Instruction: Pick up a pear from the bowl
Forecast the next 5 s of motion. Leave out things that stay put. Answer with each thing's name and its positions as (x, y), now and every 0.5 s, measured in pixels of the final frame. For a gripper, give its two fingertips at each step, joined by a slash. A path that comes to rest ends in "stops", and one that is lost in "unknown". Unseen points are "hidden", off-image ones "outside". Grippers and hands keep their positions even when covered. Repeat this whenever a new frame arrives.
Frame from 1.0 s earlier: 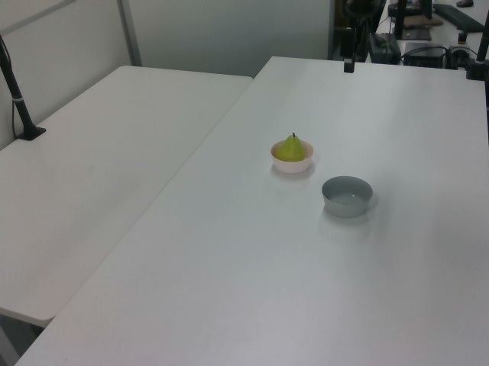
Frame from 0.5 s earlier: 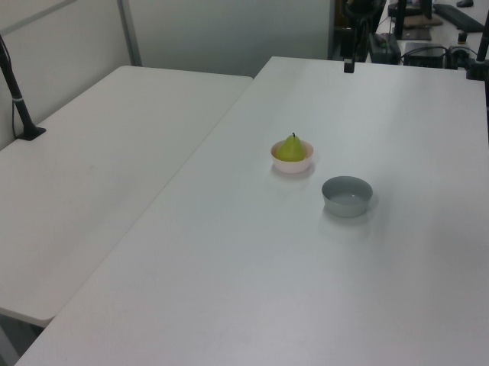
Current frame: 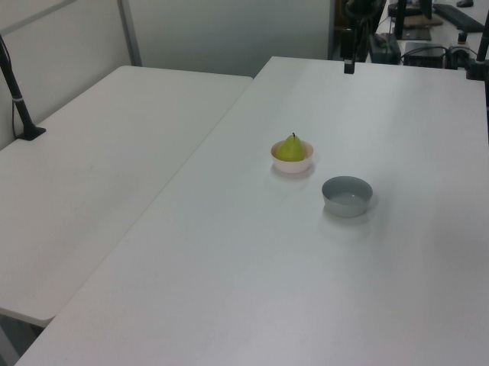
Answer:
green pear: (291, 151) (291, 151) (291, 151) (291, 151) (291, 151) (291, 151) (291, 151) (290, 151) (295, 137) (301, 114) (317, 98)
gripper: (361, 58)/(349, 73) (345, 66)/(333, 81) (321, 93)/(311, 109) (305, 120)/(295, 137) (296, 134)/(287, 151) (296, 138)/(289, 154) (296, 145)/(289, 161) (295, 146)/(289, 160) (298, 135)/(292, 149) (306, 106)/(300, 119) (320, 91)/(317, 104)

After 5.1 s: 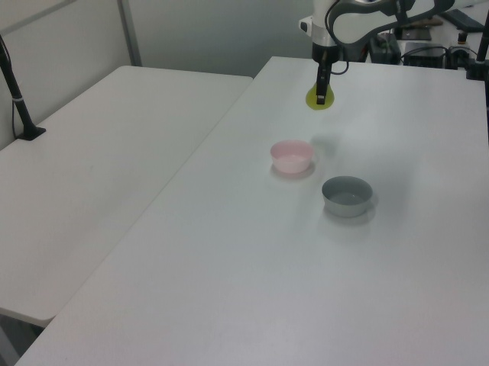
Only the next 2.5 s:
green pear: (320, 96) (318, 109) (319, 114) stops
gripper: (323, 91)/(320, 104) (321, 104)/(319, 117) (322, 107)/(319, 120) (320, 106)/(316, 121) (317, 94)/(311, 111) (318, 81)/(309, 98)

